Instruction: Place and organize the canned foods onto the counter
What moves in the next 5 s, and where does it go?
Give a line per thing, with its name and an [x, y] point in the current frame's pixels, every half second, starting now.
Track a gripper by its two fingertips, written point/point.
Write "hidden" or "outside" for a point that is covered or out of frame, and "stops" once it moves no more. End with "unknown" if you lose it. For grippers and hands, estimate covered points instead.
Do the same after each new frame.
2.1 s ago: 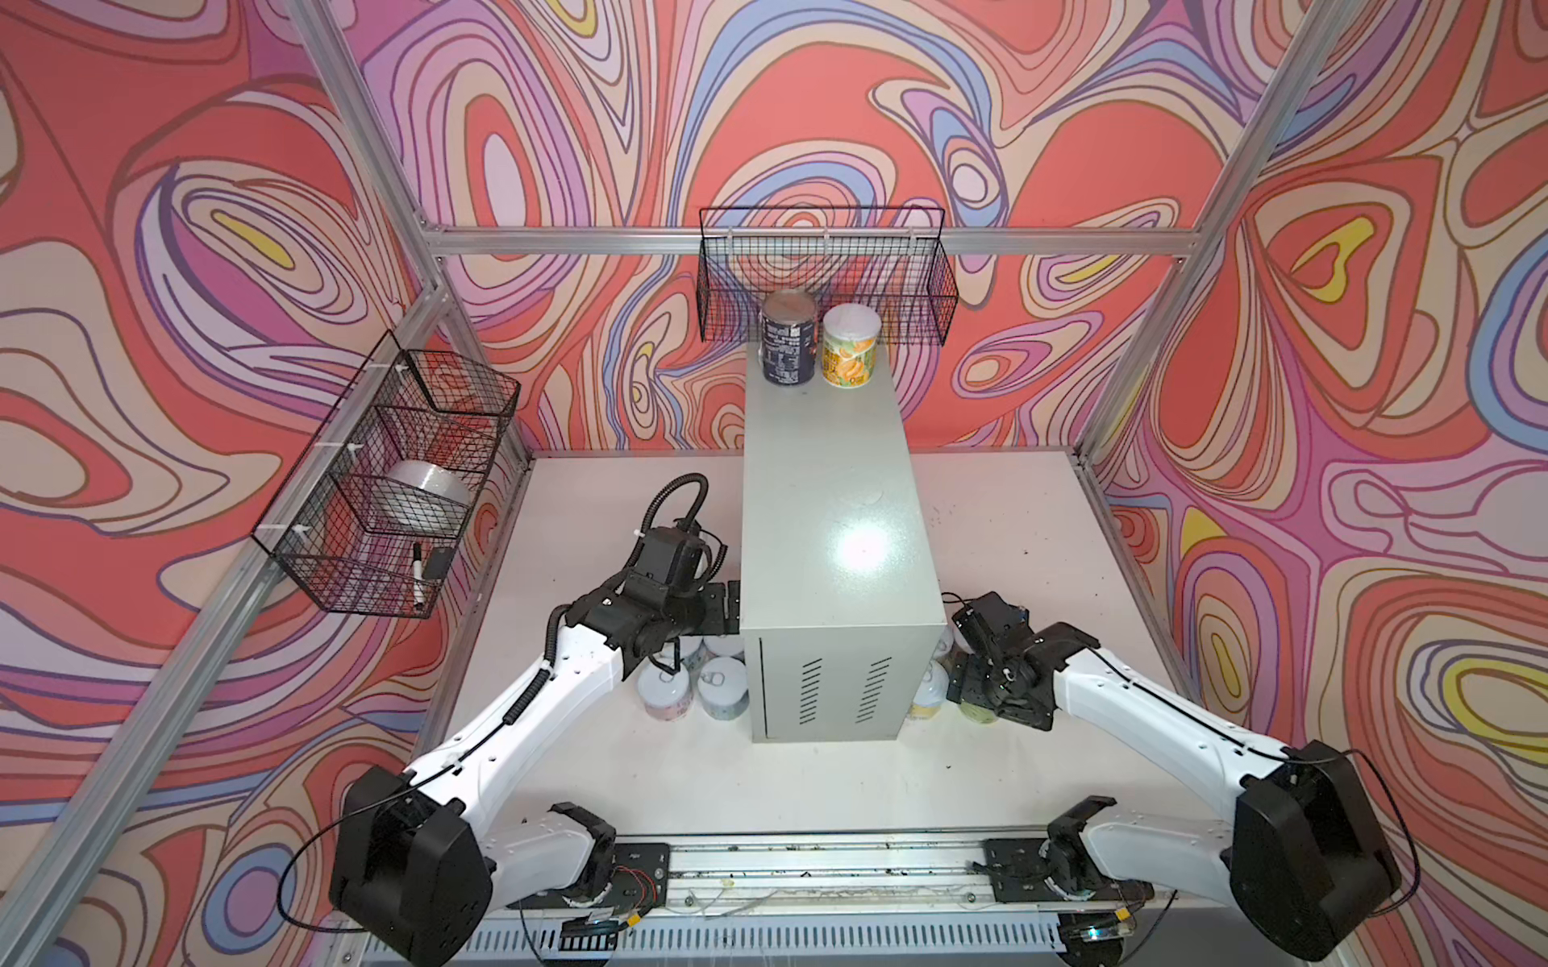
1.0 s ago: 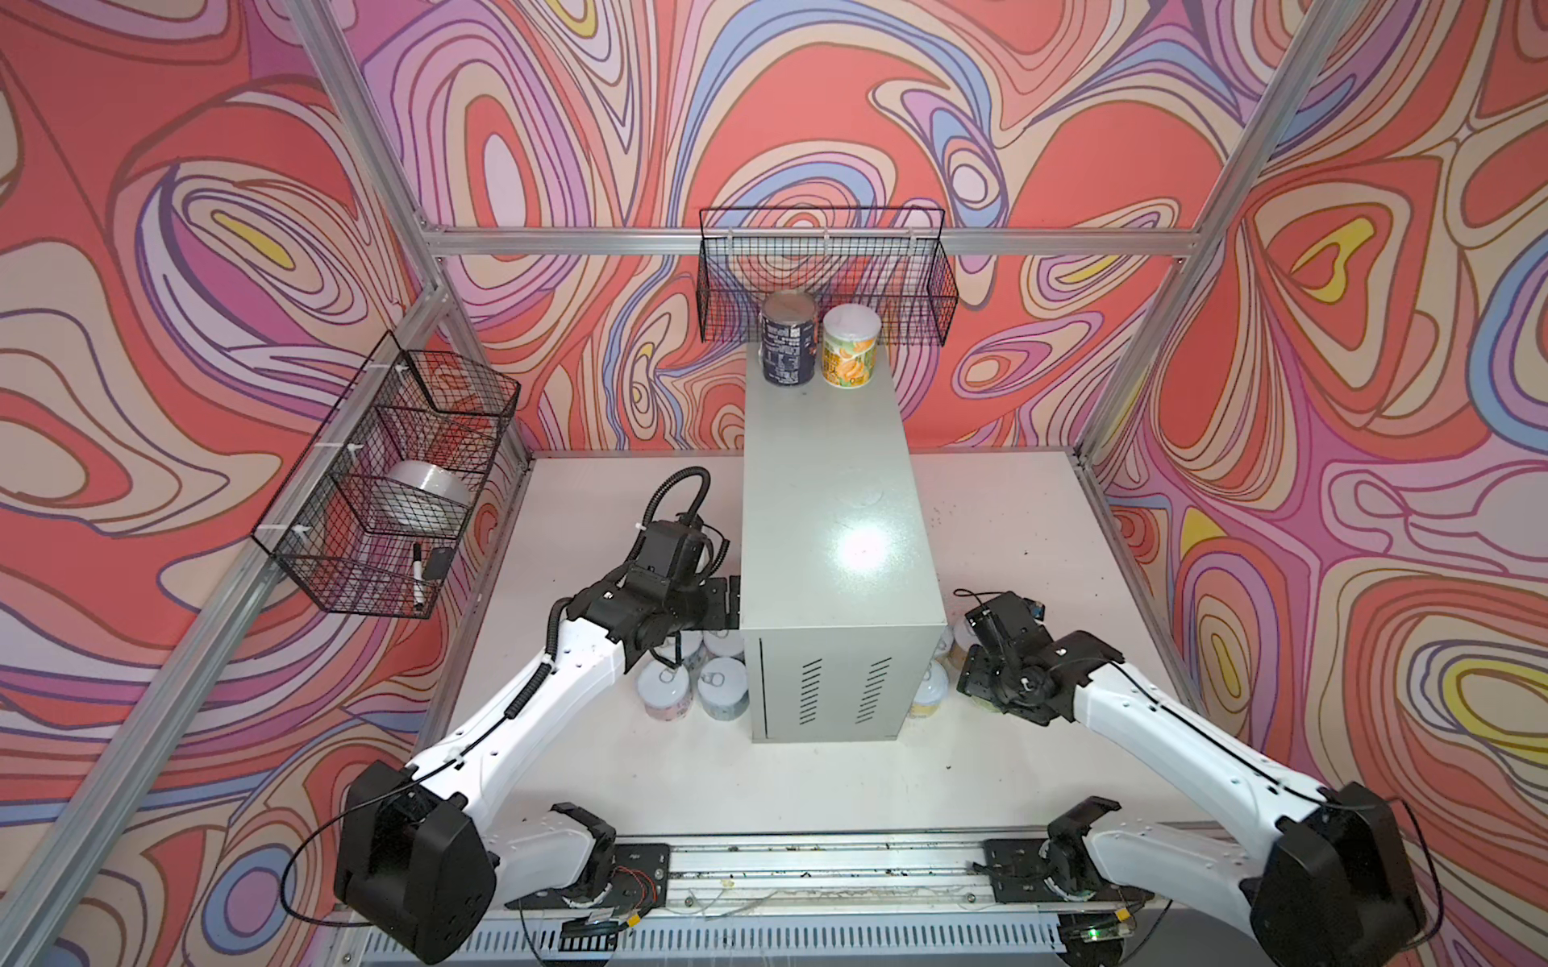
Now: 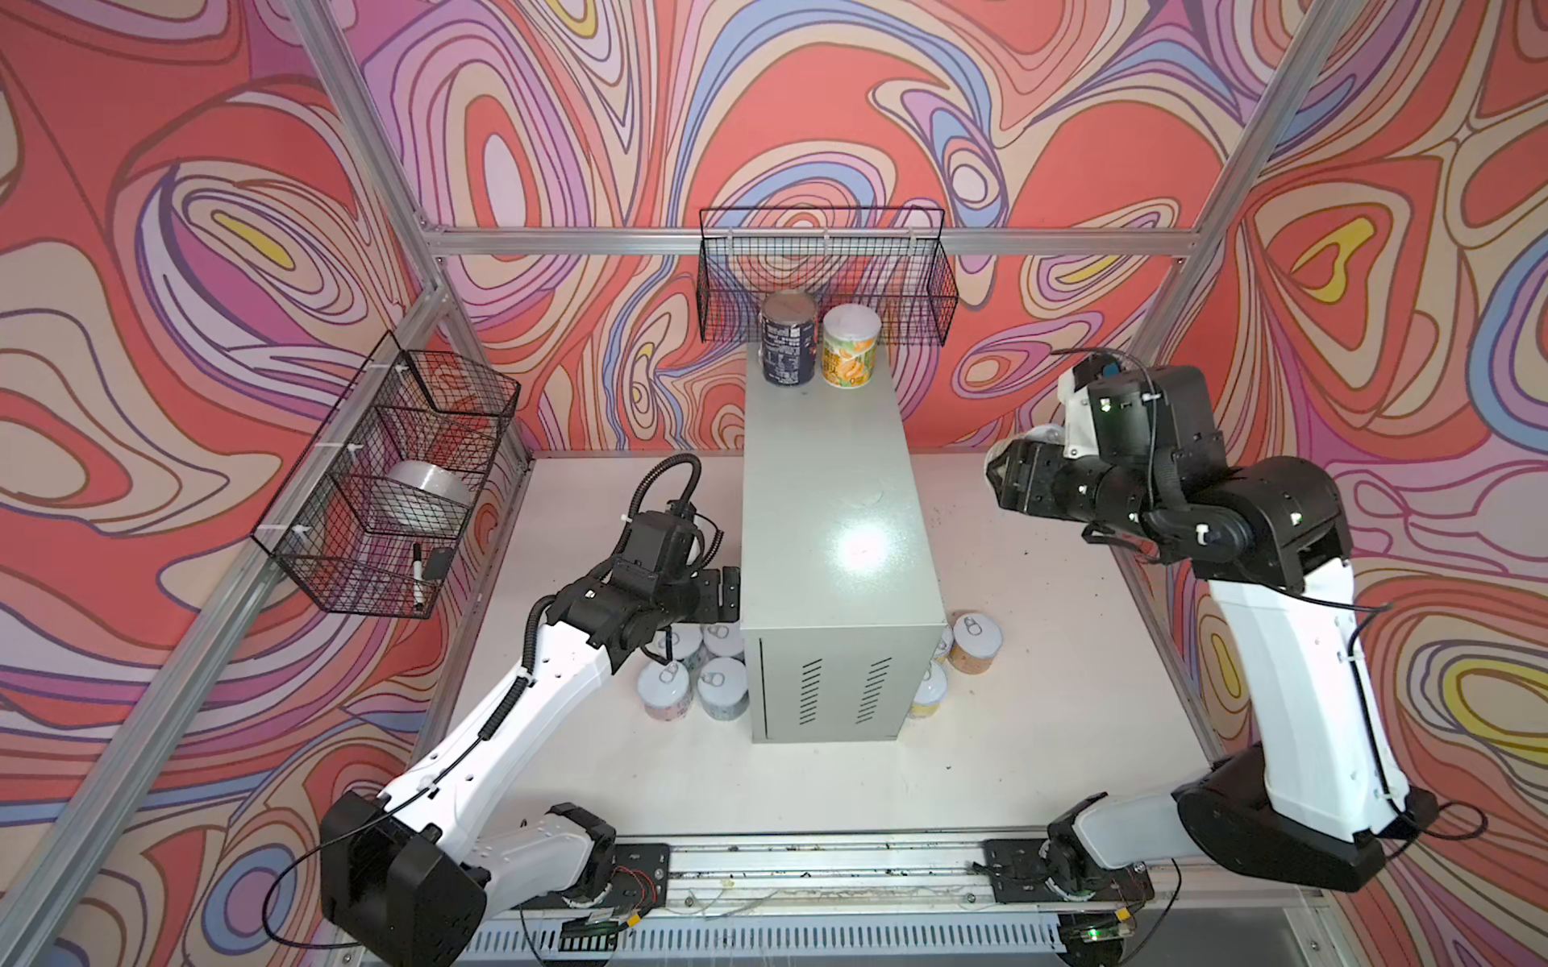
green-labelled can: [1023, 467] [905, 459] [876, 459] [870, 458] [866, 457] [866, 457] [839, 435] [815, 411] [805, 397] [796, 388] [793, 387]
robot's right gripper: [991, 469]/[1049, 477] [882, 467]/[938, 457] [847, 474]/[900, 462] [838, 474]/[895, 460] [832, 470]/[891, 457] [853, 486]/[905, 477] [832, 466]/[868, 460] [809, 433]/[844, 429] [796, 420]/[828, 418] stops

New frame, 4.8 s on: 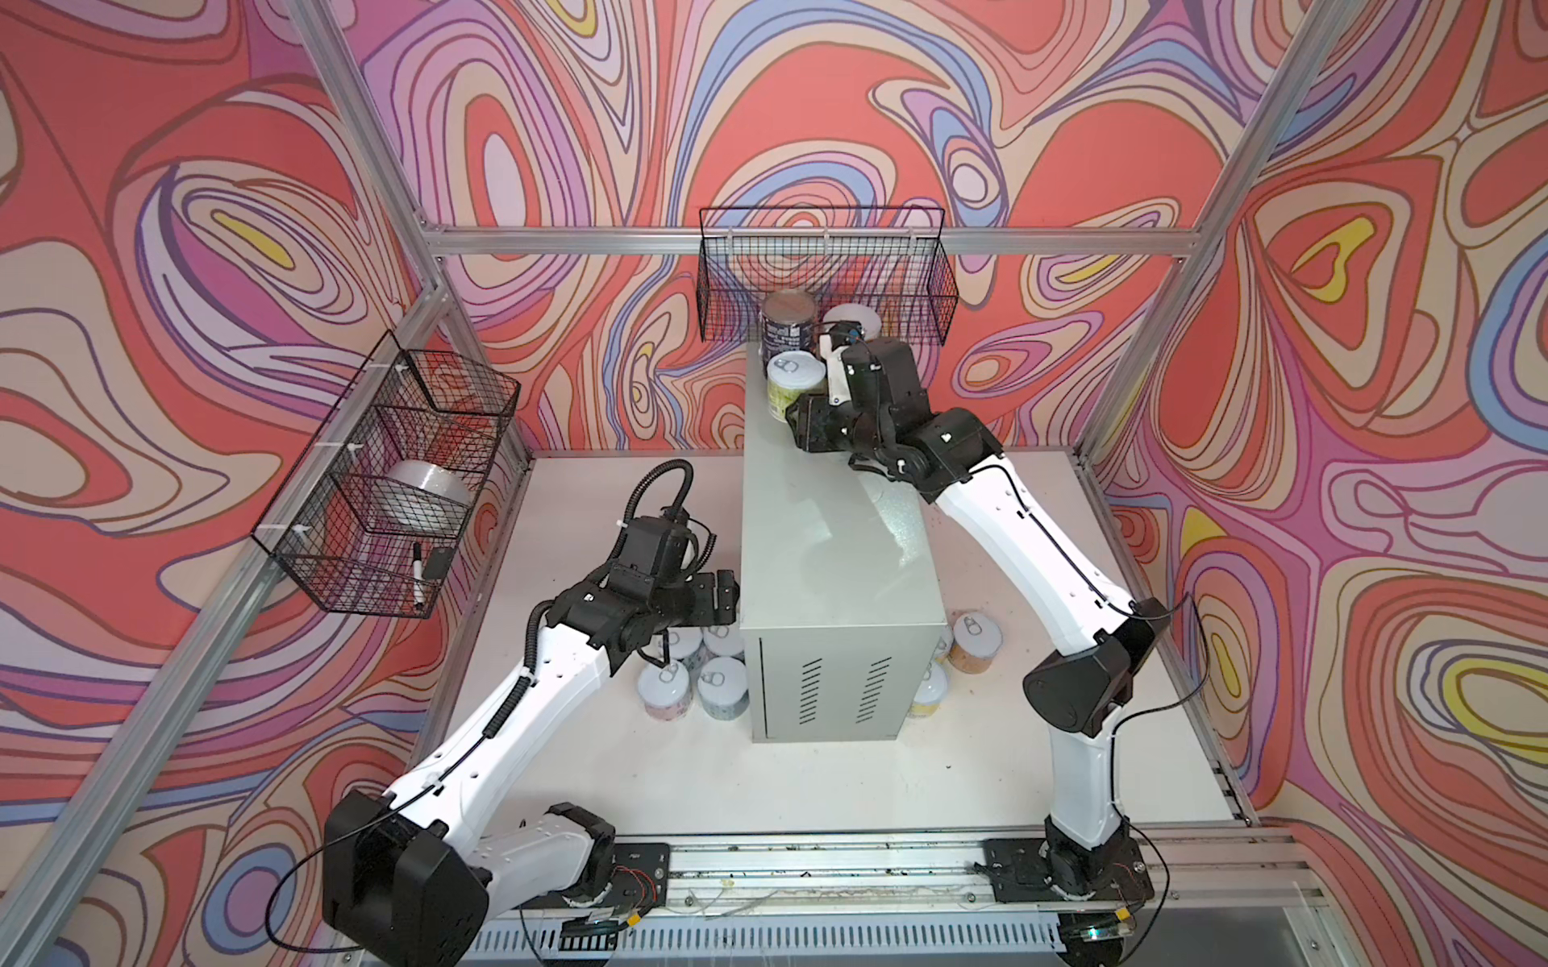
robot's left gripper: [678, 593]/[736, 591] [675, 596]/[736, 594] [673, 593]/[734, 591] [673, 594]/[733, 591] [675, 598]/[735, 596] [662, 610]/[723, 605] [623, 684]/[685, 665] [633, 676]/[693, 655] [636, 672]/[696, 654] stops
robot's right gripper: [789, 412]/[820, 411] [794, 410]/[828, 410] [962, 406]/[1020, 411] [993, 560]/[1058, 572] [980, 624]/[1036, 647] [964, 613]/[1017, 641] [961, 614]/[1013, 642] [958, 613]/[1010, 642] [954, 622]/[1000, 650] stops

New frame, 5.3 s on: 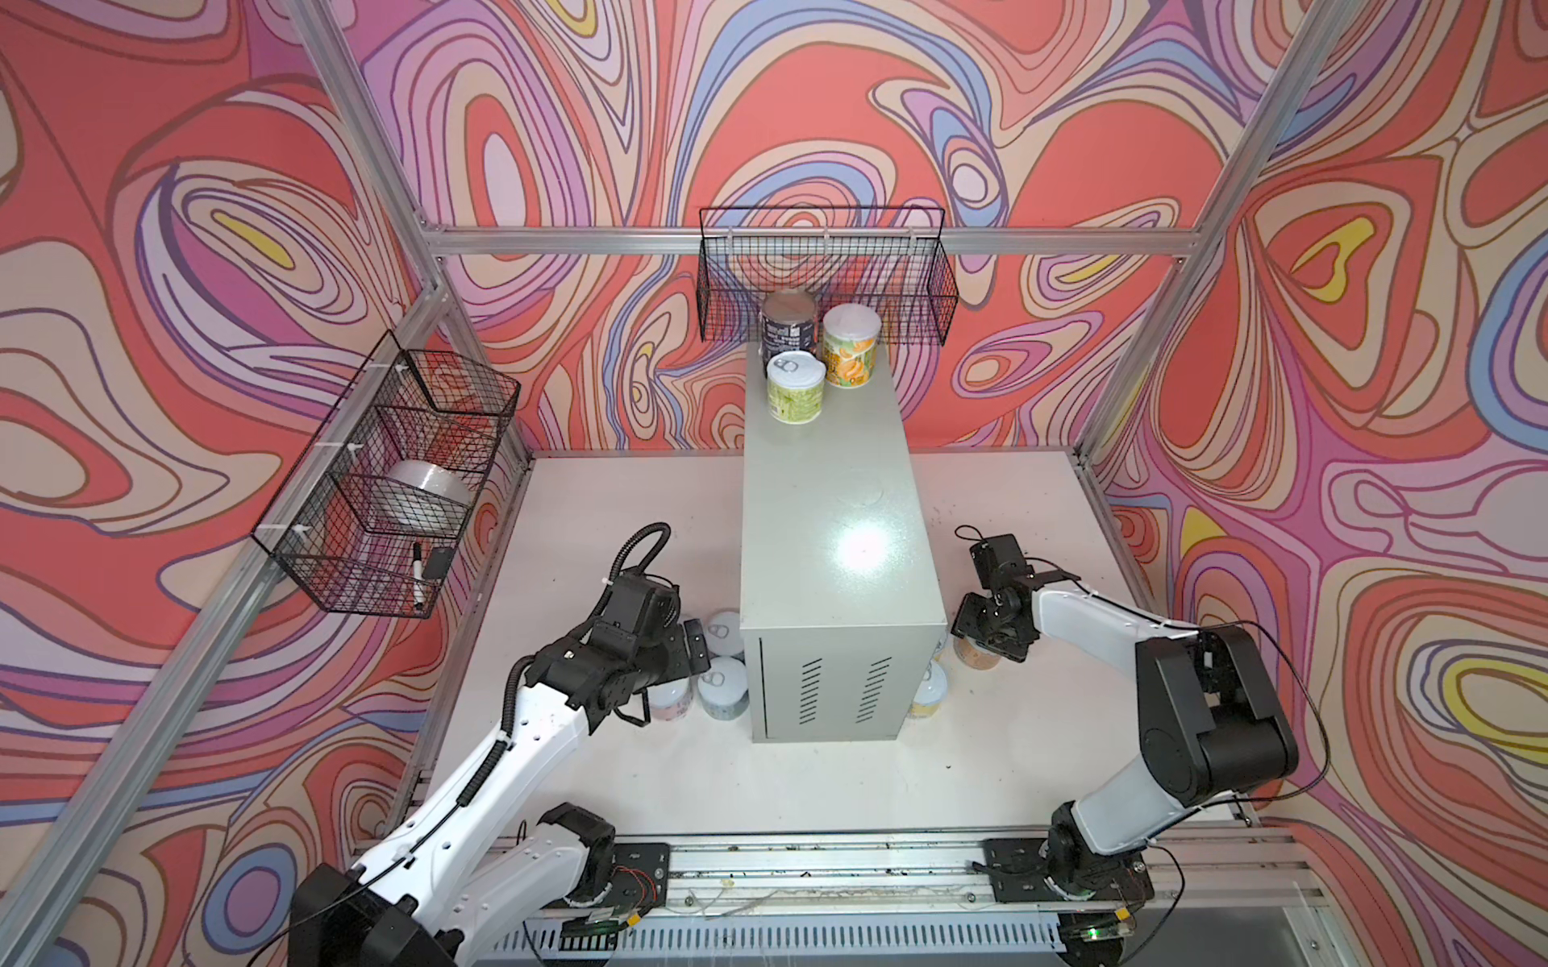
orange-labelled can: [977, 638] [1001, 578] [1045, 471] [926, 447] [876, 457] [876, 457] [876, 457] [876, 457] [876, 457] [869, 443] [859, 426]
robot's left gripper: [642, 658]/[702, 642] [622, 585]/[690, 572] [640, 578]/[707, 570] [646, 569]/[712, 562] [650, 582]/[715, 575] [650, 583]/[714, 576] [646, 584]/[711, 578] [632, 561]/[698, 551] stops
robot's right gripper: [962, 630]/[997, 645] [981, 562]/[1023, 576] [1019, 458]/[1068, 469] [900, 437]/[948, 437] [850, 451]/[896, 447] [843, 444]/[895, 440] [842, 418]/[896, 414] [922, 431]/[965, 430] [880, 492]/[920, 491] [858, 474]/[896, 472] [849, 445]/[888, 443]

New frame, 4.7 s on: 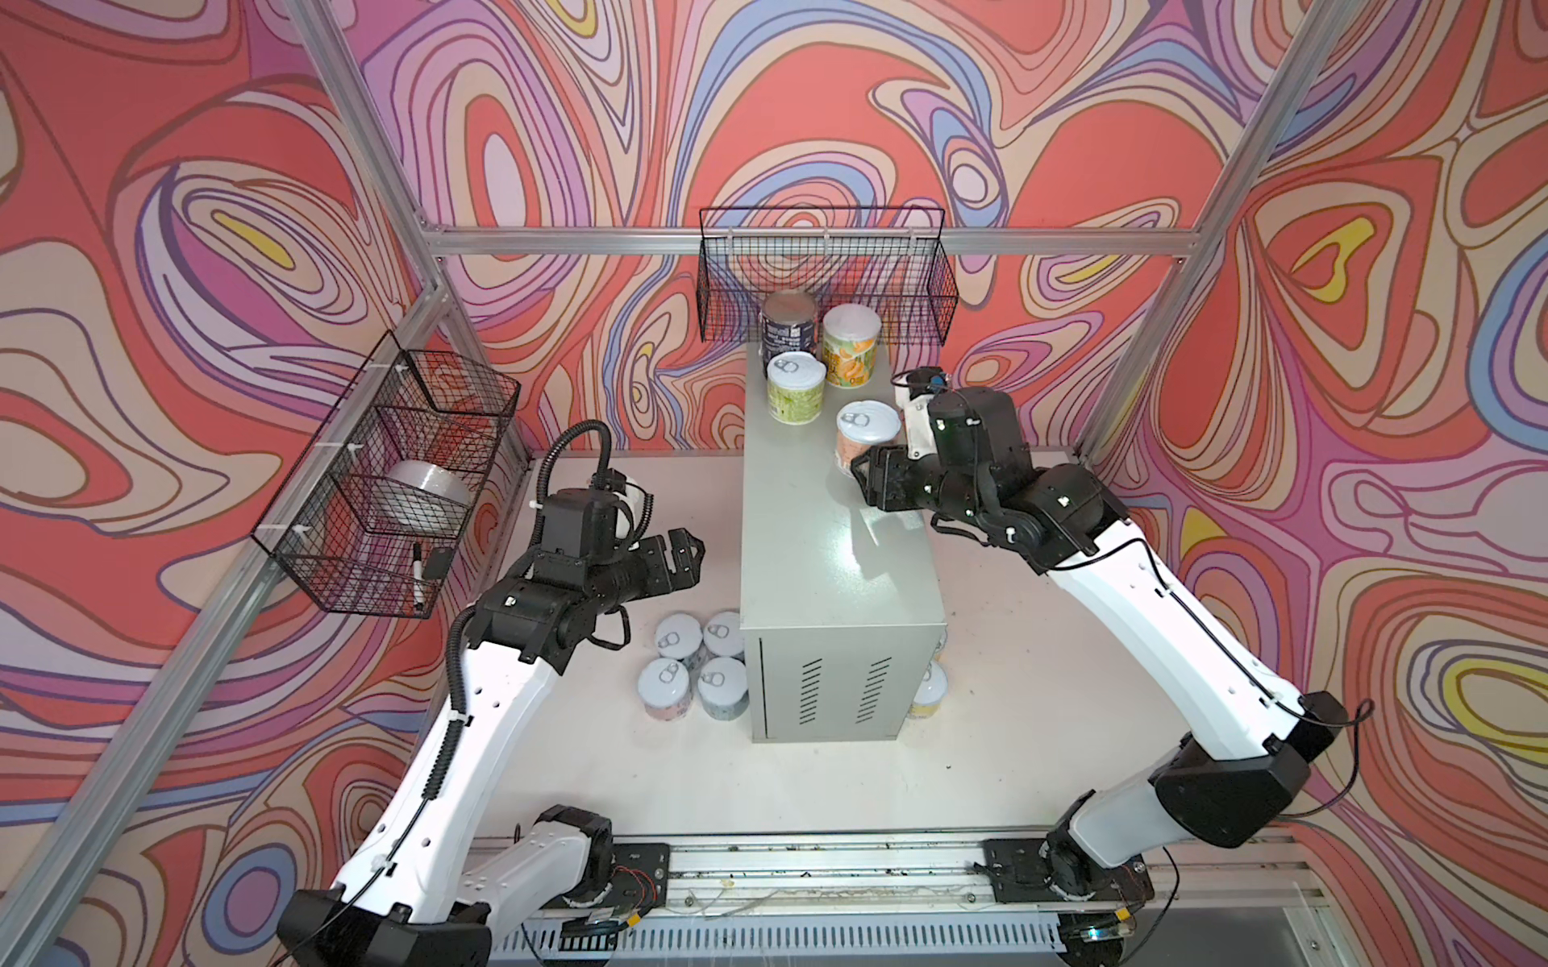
orange-labelled can: [866, 438] [854, 418] [859, 404] [857, 393] stops
robot's left gripper: [641, 560]/[701, 548] [643, 561]/[702, 549] [644, 561]/[703, 549] [646, 560]/[704, 548] [646, 562]/[705, 550] [640, 575]/[700, 561] [619, 652]/[677, 629] [633, 682]/[691, 661] [635, 683]/[691, 663] [637, 696]/[689, 676] [637, 700]/[685, 679]
robot's right gripper: [853, 464]/[892, 462] [842, 436]/[882, 434] [850, 421]/[890, 421] [853, 404]/[889, 406] [842, 410]/[877, 412] [863, 422]/[911, 427] [941, 507]/[992, 518] [946, 569]/[995, 583] [939, 572]/[989, 585] [931, 571]/[979, 583] [925, 576]/[971, 588]

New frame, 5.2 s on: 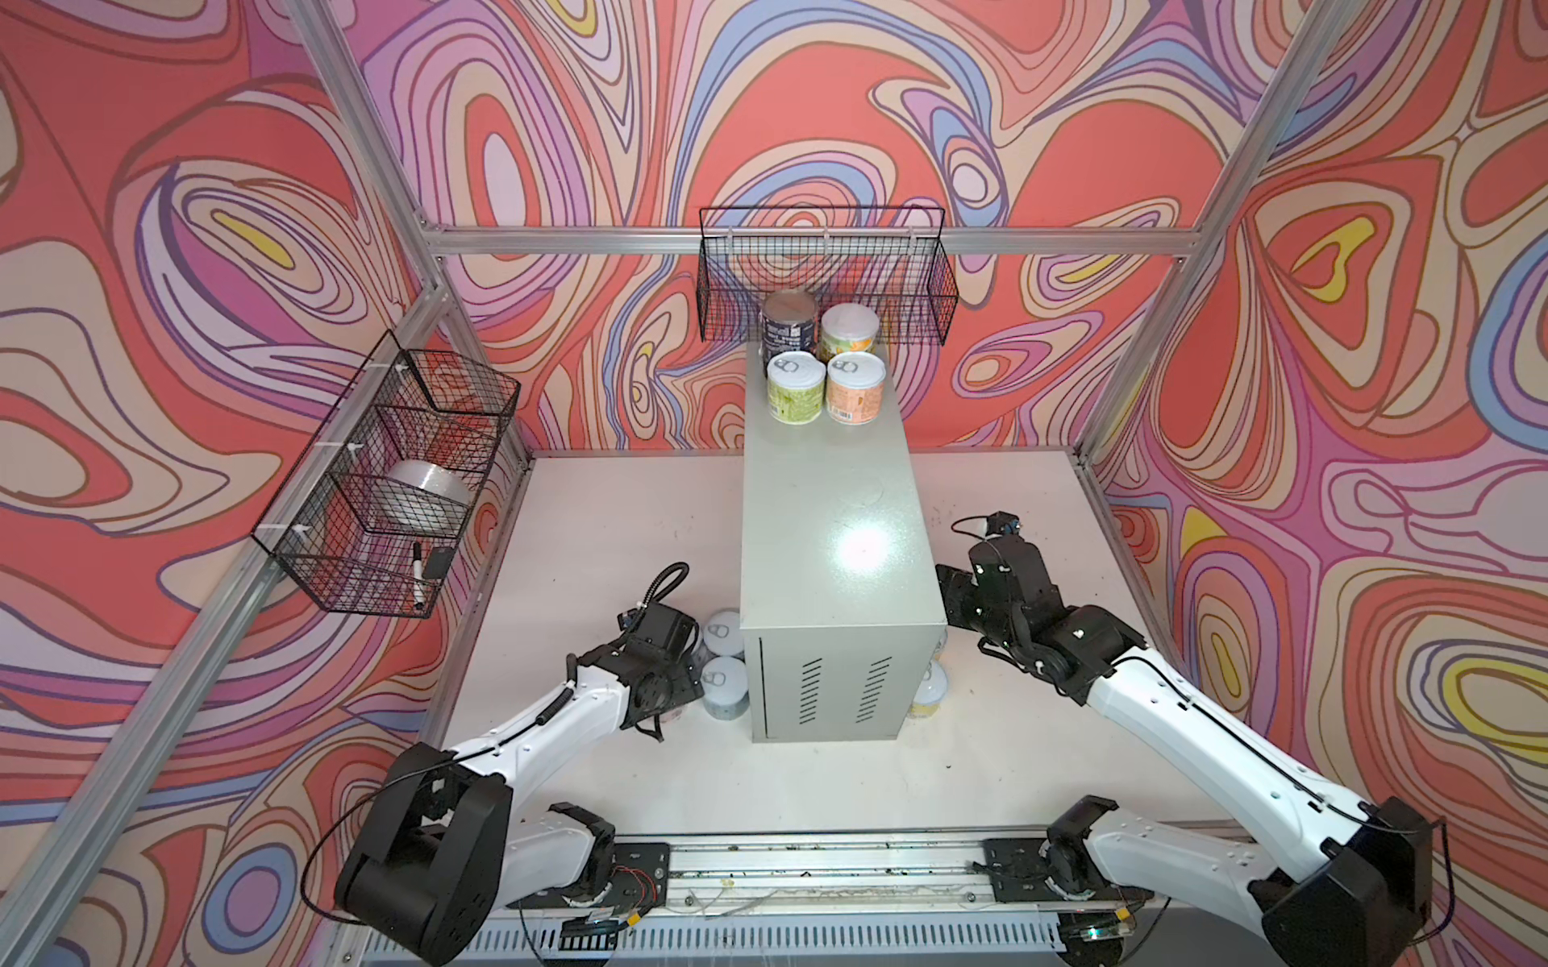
pink-labelled can: [665, 689] hidden hidden hidden hidden hidden hidden hidden hidden [786, 483] [786, 483]
robot's left gripper: [640, 703]/[688, 683] [648, 695]/[684, 682] [649, 675]/[692, 664] [610, 554]/[666, 553] [667, 497]/[721, 505] [730, 460]/[783, 473] [758, 472]/[809, 486] [760, 470]/[831, 490] [761, 430]/[836, 452] [704, 416]/[787, 438] [668, 468]/[749, 488]
robot's right gripper: [923, 579]/[970, 591] [922, 579]/[968, 591] [921, 580]/[967, 591] [956, 520]/[1008, 533] [999, 478]/[1056, 490] [1010, 459]/[1068, 470] [1012, 453]/[1068, 463] [1005, 453]/[1063, 462] [977, 452]/[1033, 457] [985, 459]/[1042, 466] [981, 479]/[1032, 491]

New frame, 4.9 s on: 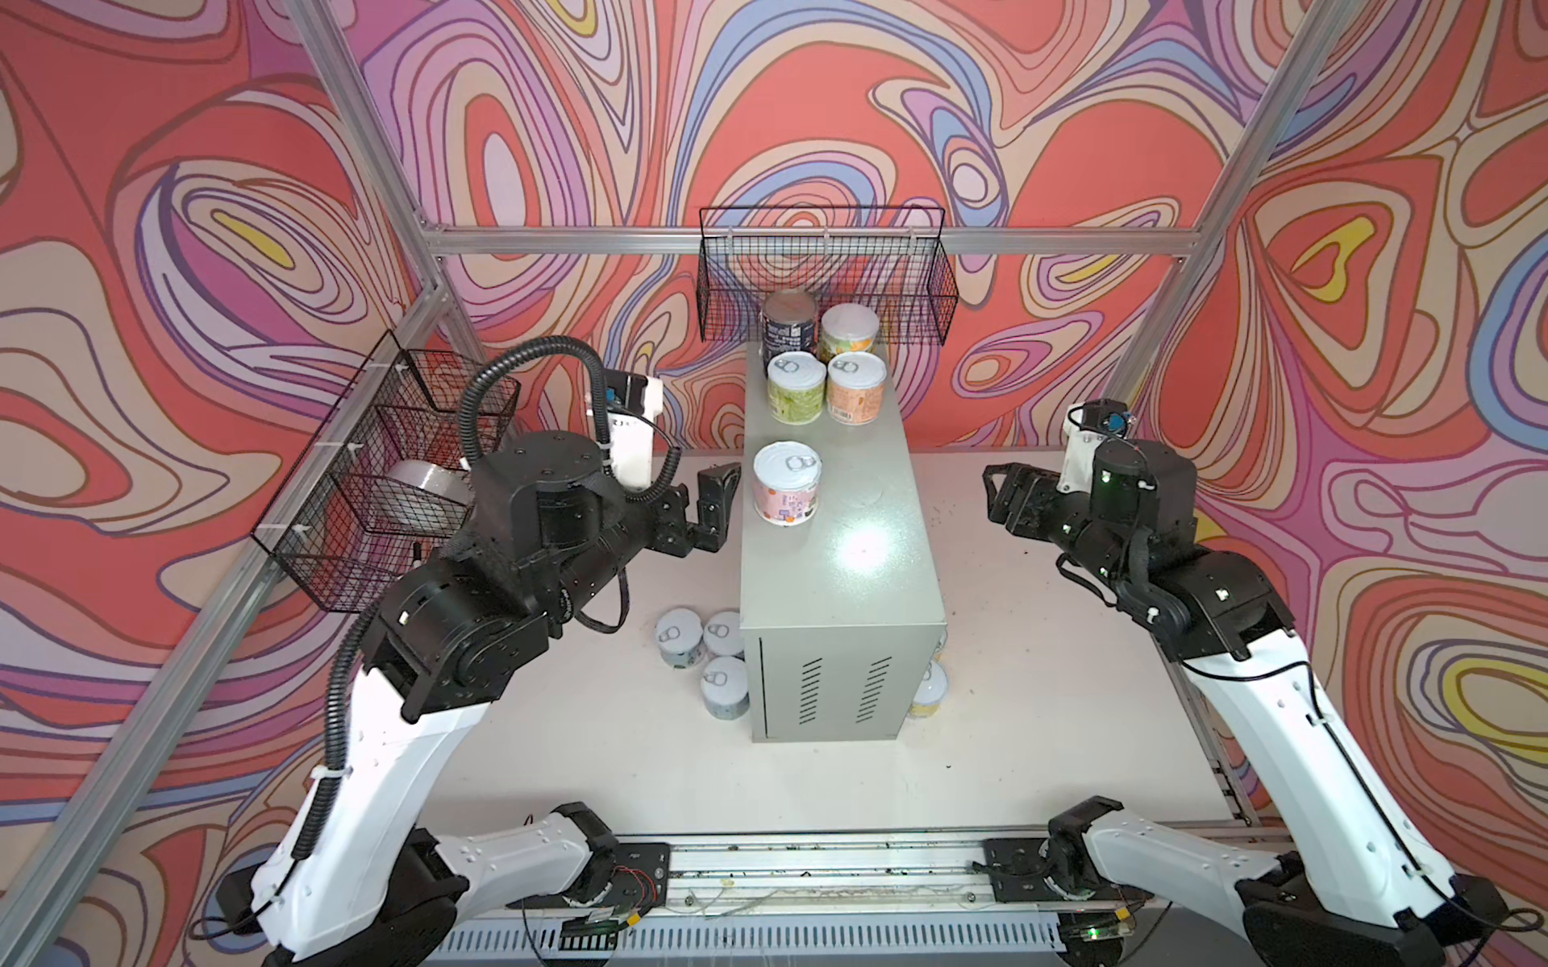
pink-labelled can: [786, 483] [786, 483] [789, 481] [792, 467] [795, 452] [794, 438] stops
robot's left gripper: [657, 453]/[742, 472] [717, 518]/[769, 533] [743, 510]/[790, 523] [758, 489]/[801, 499] [765, 468]/[809, 478] [766, 454]/[809, 463] [768, 449]/[813, 459] [728, 434]/[802, 450] [612, 520]/[695, 528] [617, 619]/[689, 619] [624, 646]/[688, 635]
robot's right gripper: [985, 473]/[1038, 484] [978, 496]/[1027, 509] [977, 502]/[1025, 515] [972, 494]/[1020, 506] [961, 490]/[1009, 501] [961, 494]/[1009, 506] [962, 491]/[1009, 502] [960, 493]/[1009, 504] [949, 564]/[996, 580] [937, 587]/[987, 608] [932, 601]/[980, 623]

